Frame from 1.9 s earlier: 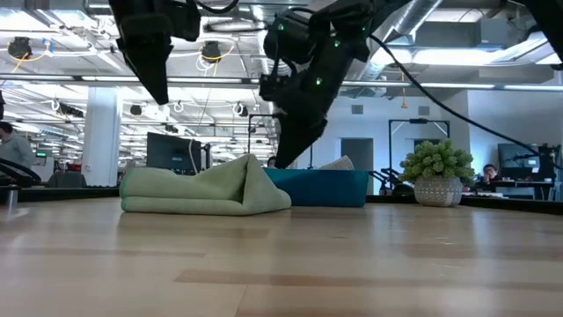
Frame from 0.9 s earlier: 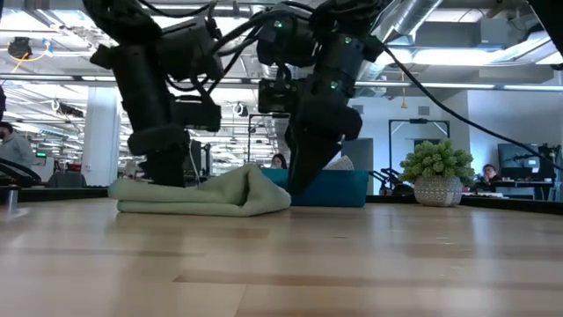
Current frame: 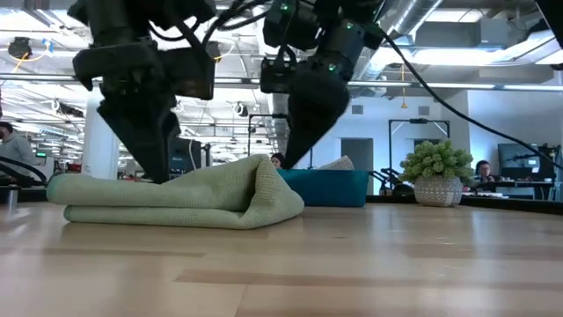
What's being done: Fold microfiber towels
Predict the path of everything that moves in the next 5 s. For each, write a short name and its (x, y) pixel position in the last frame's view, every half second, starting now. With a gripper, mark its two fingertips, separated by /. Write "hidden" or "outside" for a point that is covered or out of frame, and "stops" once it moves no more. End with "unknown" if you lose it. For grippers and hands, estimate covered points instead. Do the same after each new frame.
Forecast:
green microfiber towel: (183, 198) (183, 198) (183, 198) (180, 198) (181, 198) (174, 198) (191, 197) (229, 195) (250, 192) (249, 192) (245, 192)
robot's left gripper: (168, 188)/(163, 183) (158, 134)/(154, 127) (156, 108)/(154, 99) (152, 110)/(149, 102) (152, 110)/(150, 102) (152, 110)/(150, 102) (152, 110)/(150, 102) (151, 112)/(148, 103) (162, 141)/(162, 136) (211, 173)/(210, 168) (223, 196)/(220, 186)
robot's right gripper: (288, 168)/(287, 169) (274, 179)/(277, 185) (275, 201)/(277, 211) (280, 195)/(277, 208) (286, 181)/(282, 203) (285, 189)/(279, 212) (274, 214)/(274, 215) (291, 181)/(291, 181) (305, 177)/(304, 177) stops

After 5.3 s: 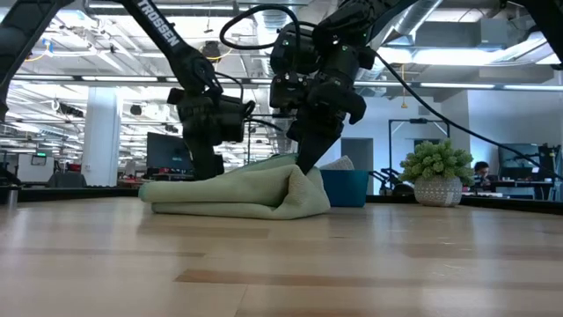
green microfiber towel: (242, 192) (242, 192) (241, 193) (240, 193) (250, 193) (274, 187) (289, 171) (296, 161) (300, 167) (304, 173) (304, 173)
robot's left gripper: (213, 185)/(210, 173) (222, 195)/(217, 184) (214, 206)/(210, 198) (211, 210)/(207, 203) (206, 212)/(206, 212) (234, 181)/(234, 181) (257, 150)/(257, 150) (264, 139)/(264, 139) (266, 138)/(267, 139) (266, 139)/(270, 143) (244, 94)/(245, 95)
robot's right gripper: (299, 175)/(298, 175) (299, 176)/(298, 176) (299, 176)/(298, 176) (299, 176)/(298, 176) (304, 178)/(303, 178) (320, 174)/(320, 174) (333, 152)/(333, 152) (333, 145)/(334, 145) (338, 157)/(338, 156) (339, 158)/(340, 150) (344, 111)/(345, 108)

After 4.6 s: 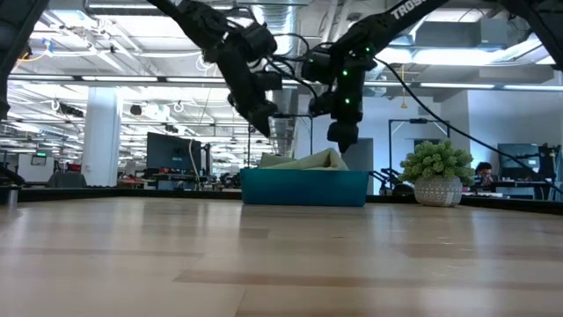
robot's left gripper: (264, 133)/(269, 136) (233, 82)/(233, 83) (177, 29)/(177, 29) (165, 13)/(165, 13) (144, 35)/(144, 35) (140, 63)/(140, 63) stops
robot's right gripper: (341, 154)/(343, 144) (349, 99)/(349, 98) (389, 38)/(389, 38) (440, 7)/(440, 8) (462, 44)/(461, 45) (465, 79)/(464, 80) (465, 87)/(463, 88) stops

